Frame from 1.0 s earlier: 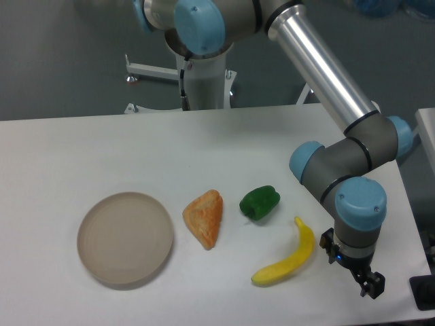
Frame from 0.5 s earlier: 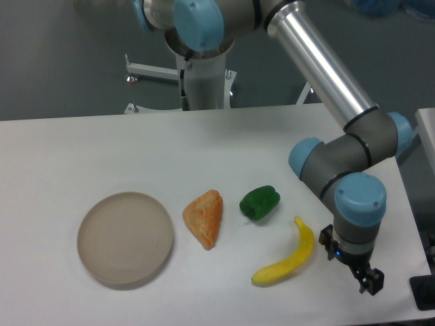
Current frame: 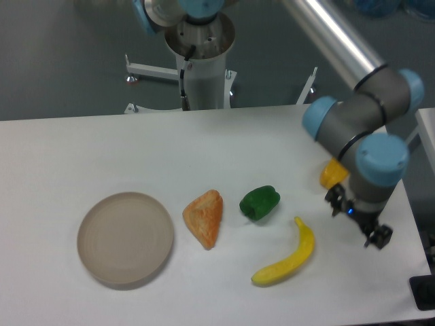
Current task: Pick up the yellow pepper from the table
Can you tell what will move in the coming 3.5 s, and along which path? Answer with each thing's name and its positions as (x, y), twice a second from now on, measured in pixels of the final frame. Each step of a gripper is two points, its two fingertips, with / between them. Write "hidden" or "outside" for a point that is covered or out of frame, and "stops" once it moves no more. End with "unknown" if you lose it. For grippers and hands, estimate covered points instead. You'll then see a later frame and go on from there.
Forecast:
yellow pepper: (335, 173) (335, 173) (335, 173) (335, 173) (339, 176) (342, 178) (337, 192) (332, 206)
gripper: (365, 244)/(336, 216) (374, 198)/(345, 173) (360, 188)/(332, 164) (350, 184)/(325, 161) (345, 177)/(331, 164) (345, 175)/(336, 167) (348, 198)/(338, 189) (339, 210)/(329, 202)

